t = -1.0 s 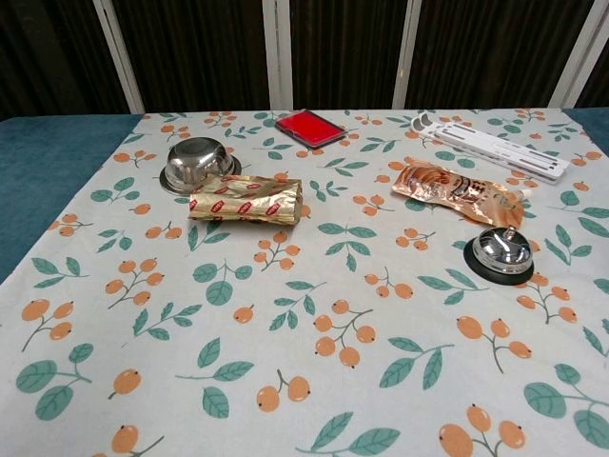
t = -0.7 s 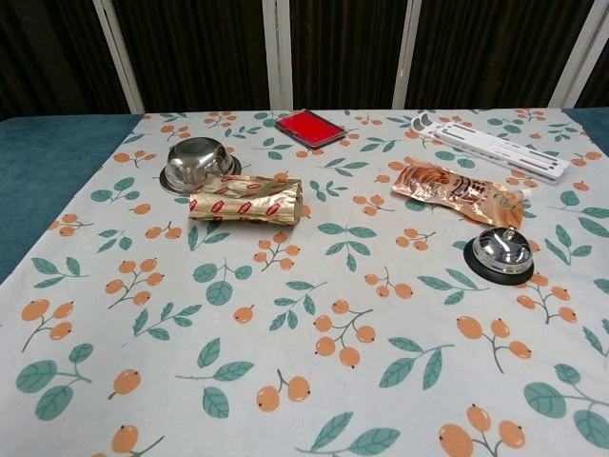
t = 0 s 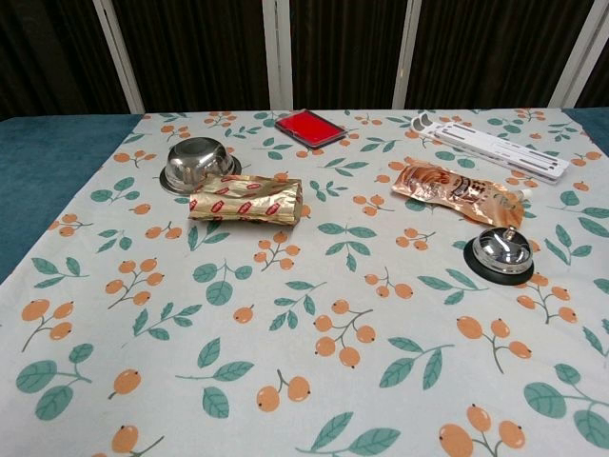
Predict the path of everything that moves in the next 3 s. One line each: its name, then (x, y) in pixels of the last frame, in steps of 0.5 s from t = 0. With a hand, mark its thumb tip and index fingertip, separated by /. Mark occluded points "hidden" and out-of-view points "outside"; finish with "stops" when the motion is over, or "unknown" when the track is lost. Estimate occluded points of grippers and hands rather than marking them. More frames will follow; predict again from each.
robot hand with orange fingertips: outside outside (607, 233)/(549, 173) (538, 270)/(481, 234) (528, 262)/(469, 226) (570, 217)/(521, 149) outside

